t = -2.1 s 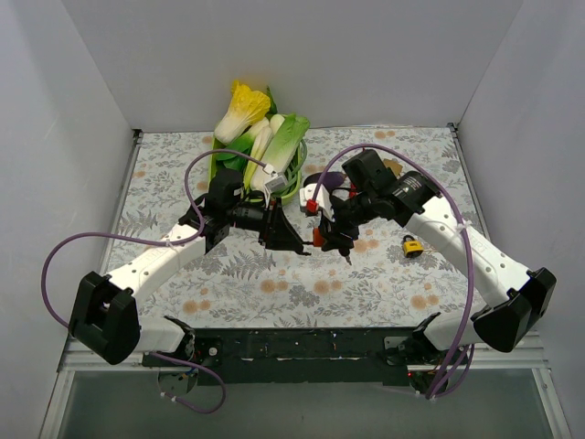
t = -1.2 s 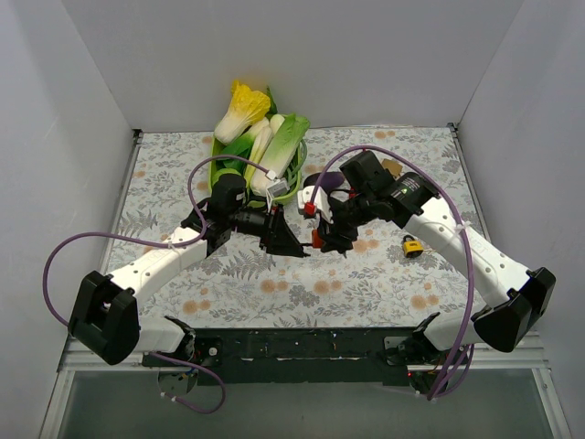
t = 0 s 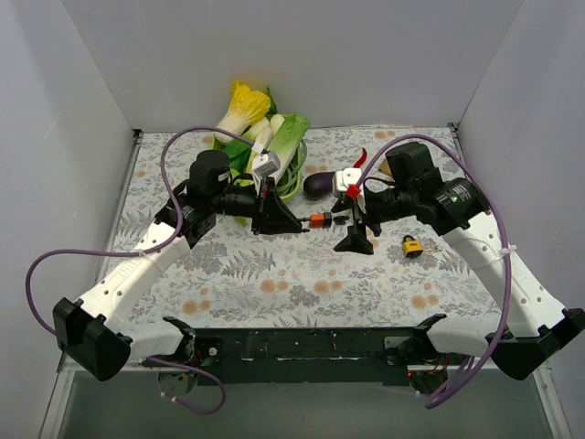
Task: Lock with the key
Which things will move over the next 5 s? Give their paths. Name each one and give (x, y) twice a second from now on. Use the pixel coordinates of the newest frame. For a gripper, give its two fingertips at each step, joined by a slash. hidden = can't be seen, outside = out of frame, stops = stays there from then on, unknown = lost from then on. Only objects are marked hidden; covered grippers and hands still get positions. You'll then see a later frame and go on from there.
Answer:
orange padlock: (316, 220) (314, 222) (314, 225) (315, 229) (316, 233) (315, 236) (312, 226) (307, 212) (307, 211) (308, 217) (308, 227)
black-headed keys: (341, 220) (338, 222) hidden (343, 244) (339, 247) (331, 259) hidden (326, 223) hidden (333, 241) (331, 244)
robot's left gripper: (303, 228)/(303, 229) (300, 227)/(300, 229) (301, 227)/(302, 229) (306, 230)/(306, 232) (312, 233)/(312, 234) (318, 229)/(318, 230) (306, 221)/(306, 222) (299, 205)/(300, 206) (300, 205)/(300, 206) (294, 199)/(297, 212) (288, 215)/(289, 226)
robot's right gripper: (333, 247)/(331, 212) (323, 245)/(320, 220) (318, 238)/(317, 227) (318, 242)/(316, 233) (318, 246)/(317, 238) (313, 254)/(311, 246) (313, 242)/(312, 233) (315, 246)/(315, 219) (307, 229)/(307, 207) (309, 232)/(309, 224) (313, 245)/(312, 237)

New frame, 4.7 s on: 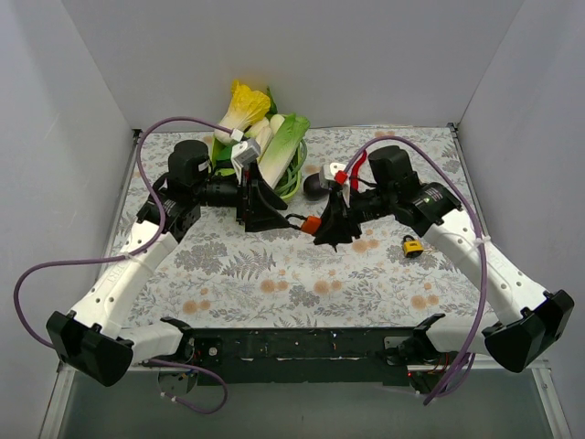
orange padlock: (308, 224) (308, 230) (309, 228) (311, 232) (311, 245) (308, 236) (302, 226) (298, 222) (298, 225) (300, 227) (293, 213)
black-headed keys: (333, 241) (330, 246) (329, 244) (332, 247) (331, 264) (329, 255) (324, 243) (321, 239) (320, 239) (322, 242) (333, 255)
robot's left gripper: (288, 208)/(290, 222) (291, 223)/(292, 228) (294, 226)/(294, 228) (297, 230)/(297, 231) (304, 245)/(304, 246) (299, 234)/(299, 235) (287, 217)/(287, 218) (287, 219)/(287, 220) (287, 220)/(287, 221) (286, 218)/(286, 218) (272, 196)/(272, 196)
robot's right gripper: (312, 240)/(312, 232) (313, 245)/(312, 237) (313, 244)/(312, 236) (315, 247)/(314, 240) (314, 263)/(314, 256) (312, 255)/(311, 248) (321, 240)/(320, 226) (318, 234)/(318, 221) (314, 231)/(314, 230) (317, 236)/(317, 236) (338, 252)/(338, 252)

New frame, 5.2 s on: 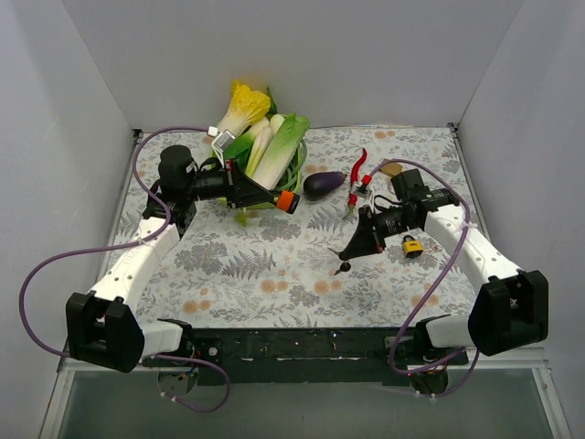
orange padlock: (284, 200) (282, 202) (281, 208) (282, 217) (290, 236) (302, 243) (305, 240) (310, 236) (339, 238) (360, 250) (361, 252)
black-headed keys: (341, 262) (371, 255) (386, 256) (386, 253) stops
robot's left gripper: (273, 195)/(273, 195) (271, 197)/(271, 197) (270, 202)/(271, 202) (270, 213)/(270, 213) (280, 229)/(281, 229) (294, 233)/(295, 233) (298, 230)/(298, 230) (297, 229)/(300, 227) (278, 223)/(289, 215) (272, 222)/(285, 215) (272, 222)/(285, 216)
robot's right gripper: (342, 255)/(342, 255) (374, 251)/(374, 251) (386, 249)/(386, 249) (380, 241)/(389, 242) (345, 217)/(362, 203) (313, 242)/(323, 219) (302, 252)/(309, 229) (305, 239)/(308, 230) (340, 246)/(348, 239) (355, 254)/(365, 252) (357, 254)/(368, 254)

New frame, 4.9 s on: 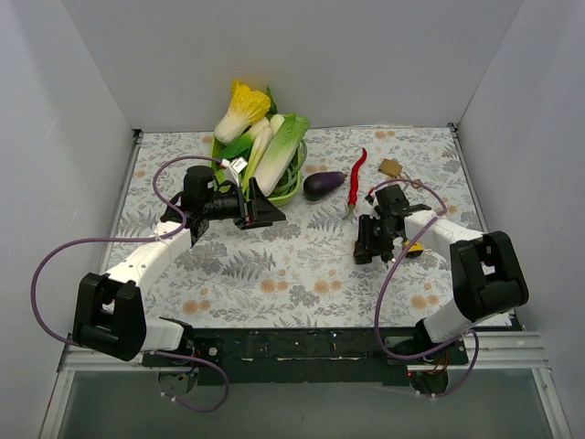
small brass long-shackle padlock: (413, 181) (413, 181) (413, 181) (413, 181) (413, 181) (413, 181) (413, 181) (413, 181) (415, 178) (414, 165) (358, 209)
robot's left gripper: (272, 222)/(285, 216) (270, 220)/(283, 215) (255, 173)/(275, 179) (241, 171)/(266, 176) (244, 176)/(268, 182) (244, 177)/(268, 184) (245, 179)/(268, 185) (245, 180)/(268, 186) (248, 182)/(270, 188) (256, 179)/(275, 185) (264, 197)/(275, 211)
robot's right gripper: (357, 254)/(368, 255) (350, 249)/(372, 251) (359, 177)/(383, 170) (404, 167)/(423, 164) (415, 179)/(430, 176) (414, 186)/(428, 183) (414, 187)/(428, 184) (413, 185)/(425, 182) (417, 182)/(420, 181) (427, 159)/(432, 156) (366, 198)/(368, 193)

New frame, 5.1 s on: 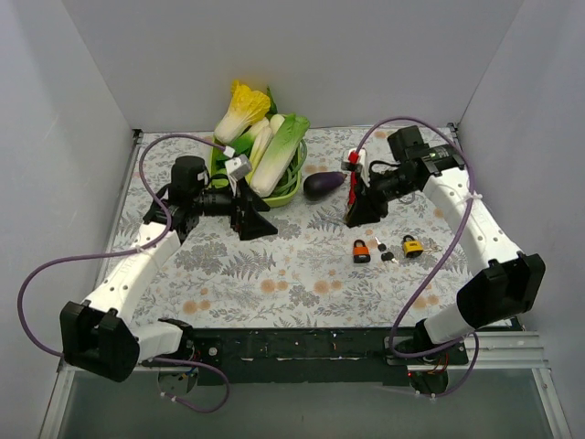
small brass long-shackle padlock: (344, 220) (319, 258) (316, 263) (315, 263) (311, 259) (315, 248) (314, 245) (314, 246) (312, 244) (306, 237) (305, 240)
small silver key: hidden hidden hidden hidden (328, 260) (333, 247) hidden hidden hidden (322, 234) (321, 239)
robot's left gripper: (270, 209)/(278, 229) (298, 238)/(297, 265) (309, 257)/(308, 273) (309, 268)/(309, 269) (302, 264)/(302, 265) (307, 255)/(307, 256) (308, 252)/(308, 253) (311, 254)/(312, 255) (309, 250)/(309, 251) (300, 247)/(300, 247) (300, 248)/(301, 249)
robot's right gripper: (348, 221)/(349, 216) (330, 261)/(329, 255) (325, 265)/(324, 260) (324, 266)/(323, 261) (331, 250)/(328, 229) (327, 264)/(322, 244) (322, 253)/(322, 252) (320, 254)/(320, 252) (318, 258)/(317, 248) (331, 246)/(332, 231) (323, 249)/(322, 238)

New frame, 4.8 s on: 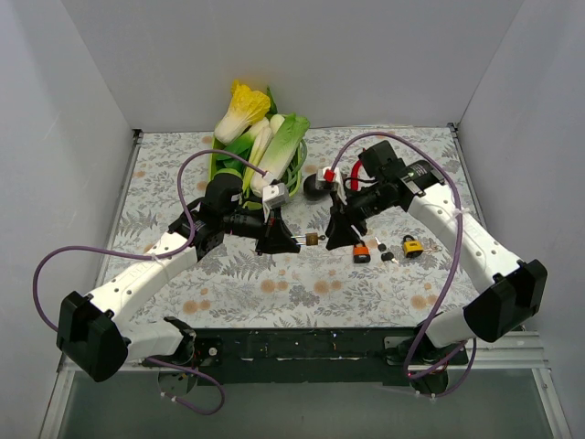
small brass long-shackle padlock: (305, 240) (304, 241) (303, 247) (302, 248) (302, 248) (306, 240) (302, 239) (285, 225) (281, 221) (279, 226) (278, 230)
small silver key: (322, 238) (321, 241) (318, 246) (317, 247) (317, 247) (322, 239) (323, 241) (334, 246) (347, 246) hidden hidden
robot's left gripper: (300, 248)/(300, 249) (300, 250)/(300, 251) (297, 254)/(298, 255) (296, 256)/(296, 257) (296, 256)/(297, 258) (293, 244)/(294, 250) (296, 244)/(296, 245) (274, 227)/(274, 228) (273, 225)/(273, 225) (271, 229)/(271, 230) (269, 233)/(270, 234)
robot's right gripper: (326, 247)/(325, 236) (322, 245)/(321, 236) (320, 253)/(319, 246) (319, 252)/(318, 251) (318, 251)/(318, 251) (323, 241)/(323, 241) (322, 244)/(322, 244) (342, 249)/(342, 249) (345, 251)/(345, 251) (340, 257)/(340, 257) (342, 261)/(342, 261)

